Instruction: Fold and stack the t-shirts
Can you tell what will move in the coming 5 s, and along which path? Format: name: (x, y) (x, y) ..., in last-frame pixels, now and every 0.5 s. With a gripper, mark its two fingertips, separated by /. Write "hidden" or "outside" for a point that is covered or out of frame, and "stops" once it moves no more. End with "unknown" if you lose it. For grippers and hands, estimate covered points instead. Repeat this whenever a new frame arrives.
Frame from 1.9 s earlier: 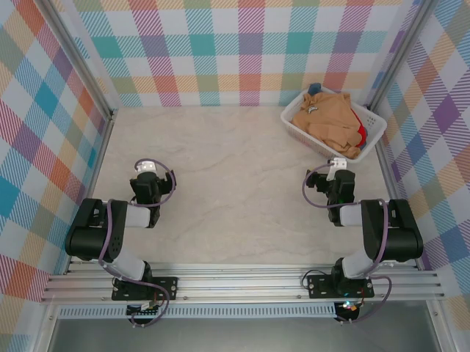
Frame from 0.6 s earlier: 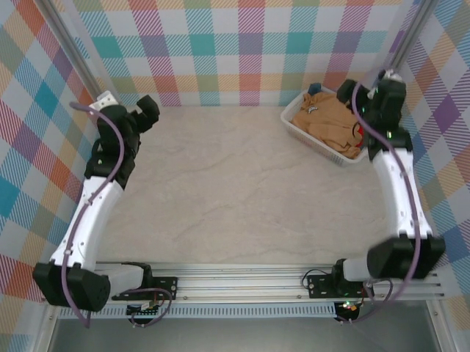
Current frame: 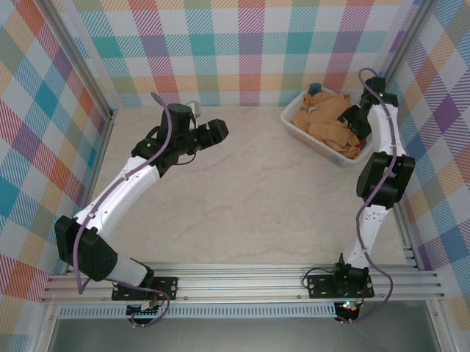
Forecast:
tan printed t-shirt: (330, 122) (315, 100) (300, 79) (276, 128) (248, 193) (233, 227) (237, 191) (239, 132) (222, 174) stops
robot's left gripper: (207, 136)/(224, 129) (202, 139)/(217, 133) (186, 150)/(202, 143) (145, 162)/(161, 150) (169, 200)/(186, 188) (179, 212)/(192, 202) (192, 174)/(192, 174) (153, 77)/(153, 77) (164, 213)/(164, 213) (164, 207)/(164, 207) (165, 206)/(165, 206)
robot's right gripper: (342, 124)/(354, 135) (343, 125)/(343, 125) (321, 18)/(321, 19) (225, 154)/(225, 154) (263, 203)/(264, 203) (269, 201)/(270, 201) (267, 177)/(268, 177) (273, 99)/(278, 99) (280, 182)/(290, 187) (237, 161)/(247, 165) (223, 174)/(234, 174)

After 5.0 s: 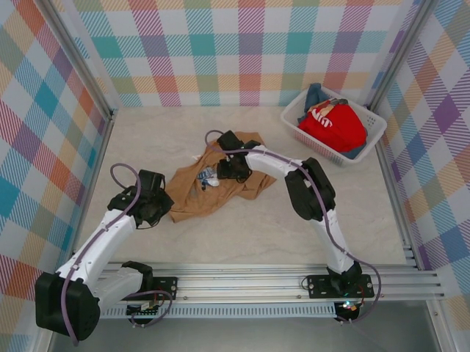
tan printed t-shirt: (222, 174) (229, 181) (236, 189) (239, 192) (249, 185) (215, 152) (167, 120) (192, 136) (187, 118) (190, 152) (193, 186)
robot's left gripper: (165, 207)/(165, 206) (169, 213)/(169, 212) (179, 217)/(179, 216) (179, 216)/(179, 216) (179, 210)/(179, 210) (130, 101)/(130, 100) (62, 72)/(62, 71) (113, 60)/(113, 60) (94, 25)/(94, 24) (125, 145)/(125, 145) (167, 237)/(167, 237)
robot's right gripper: (223, 175)/(235, 174) (255, 188)/(265, 188) (234, 172)/(248, 170) (239, 173)/(245, 172) (247, 161)/(247, 160) (251, 72)/(251, 72) (279, 62)/(280, 62) (249, 56)/(249, 56) (261, 44)/(261, 44) (272, 100)/(272, 100) (272, 195)/(273, 195)

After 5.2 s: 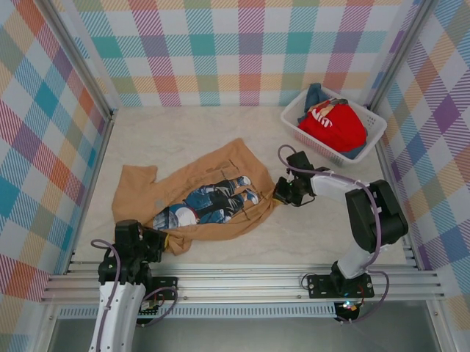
tan printed t-shirt: (194, 199) (192, 191) (207, 138) (201, 153) (202, 164) (205, 166) (206, 169) (206, 172) (206, 172) stops
robot's left gripper: (167, 236)/(167, 236) (164, 224)/(164, 224) (167, 143)/(167, 143) (169, 210)/(169, 210) (173, 231)/(173, 230) (169, 217)/(169, 217) (168, 242)/(174, 230) (161, 219)/(165, 214) (148, 222)/(151, 218) (136, 199)/(143, 191) (169, 236)/(174, 231)
robot's right gripper: (275, 198)/(275, 198) (271, 181)/(271, 181) (270, 144)/(270, 144) (276, 164)/(276, 165) (289, 195)/(289, 196) (296, 186)/(296, 186) (299, 195)/(304, 196) (295, 187)/(301, 189) (290, 194)/(294, 195) (281, 191)/(285, 193) (281, 182)/(286, 184)

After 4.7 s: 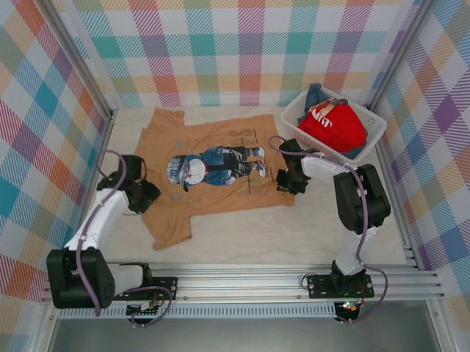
tan printed t-shirt: (202, 172) (202, 172) (202, 172) (196, 174) (188, 176) (185, 178) (190, 175) (201, 169) stops
robot's left gripper: (149, 204)/(155, 197) (180, 235)/(184, 231) (184, 205)/(192, 196) (158, 178)/(161, 172) (139, 190)/(142, 183) (148, 163)/(153, 154) (173, 158)/(178, 151) (162, 167)/(171, 157) (170, 254)/(178, 244) (177, 256)/(183, 248) (173, 240)/(173, 240)
robot's right gripper: (281, 190)/(286, 191) (278, 182)/(283, 183) (276, 180)/(282, 182) (265, 170)/(270, 172) (254, 177)/(259, 178) (249, 166)/(254, 168) (261, 161)/(266, 163) (264, 156)/(272, 159) (277, 182)/(285, 186) (281, 193)/(289, 196) (289, 196)/(296, 200)

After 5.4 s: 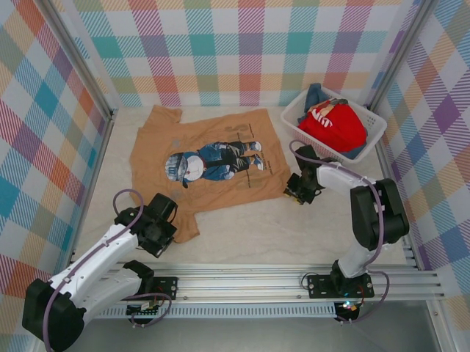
tan printed t-shirt: (201, 166) (201, 167) (202, 169) (207, 178) (210, 175) (210, 169) (209, 166) stops
robot's left gripper: (167, 243)/(167, 242) (166, 243)/(167, 242) (158, 245)/(158, 245) (155, 251)/(155, 251) (170, 185)/(170, 185) (159, 161)/(159, 161) (151, 156)/(151, 156) (151, 158)/(151, 157) (146, 157)/(147, 157) (148, 159)/(154, 154) (133, 198)/(145, 185)
robot's right gripper: (288, 195)/(294, 199) (289, 192)/(293, 195) (293, 197)/(293, 197) (297, 222)/(297, 222) (294, 197)/(294, 197) (290, 178)/(290, 179) (291, 173)/(291, 173) (290, 172)/(290, 172) (289, 169)/(289, 169) (285, 165)/(291, 168) (295, 182)/(302, 187)

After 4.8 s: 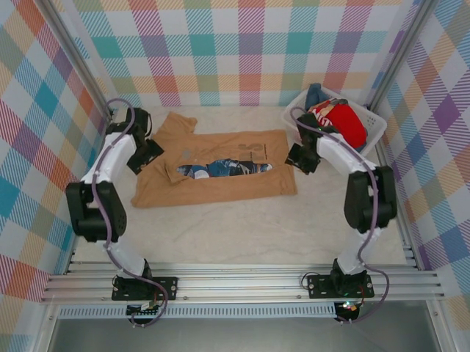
robot's left gripper: (140, 168)/(155, 156) (130, 222)/(141, 208) (129, 220)/(136, 211) (127, 218)/(127, 218) (125, 216)/(127, 213) (137, 216)/(143, 205) (138, 208)/(138, 208) (131, 206)/(131, 206) (134, 215)/(134, 215) (131, 206)/(137, 198) (138, 200)/(141, 196)
robot's right gripper: (291, 165)/(300, 170) (291, 192)/(296, 197) (292, 191)/(294, 193) (296, 193)/(296, 193) (299, 193)/(299, 193) (298, 193)/(298, 193) (298, 193)/(298, 193) (300, 192)/(300, 192) (299, 204)/(300, 204) (296, 179)/(301, 183) (290, 174)/(295, 180)

